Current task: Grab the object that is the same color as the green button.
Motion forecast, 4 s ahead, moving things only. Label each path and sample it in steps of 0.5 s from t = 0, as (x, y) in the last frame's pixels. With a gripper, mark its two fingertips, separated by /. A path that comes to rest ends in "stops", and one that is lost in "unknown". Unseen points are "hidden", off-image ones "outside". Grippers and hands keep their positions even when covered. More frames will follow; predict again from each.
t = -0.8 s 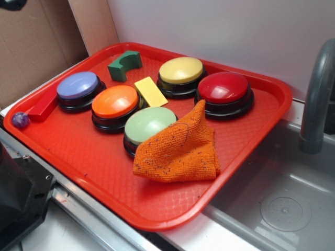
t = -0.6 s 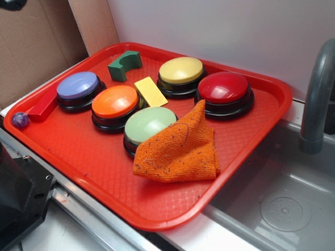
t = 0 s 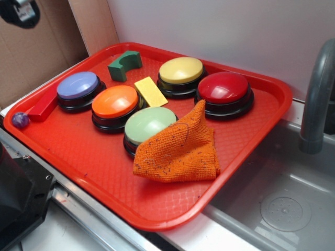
green arch block: (125, 65) (125, 65) (125, 65) (125, 65) (125, 65) (125, 65) (127, 67) (117, 49) (96, 41)
robot's right gripper: (6, 15)/(32, 25) (37, 23)/(66, 27) (66, 36)/(96, 37) (86, 50)/(115, 50) (104, 59)/(133, 59) (115, 66)/(137, 67) (120, 65)/(133, 66) (112, 43)/(123, 45) (90, 34)/(100, 36)

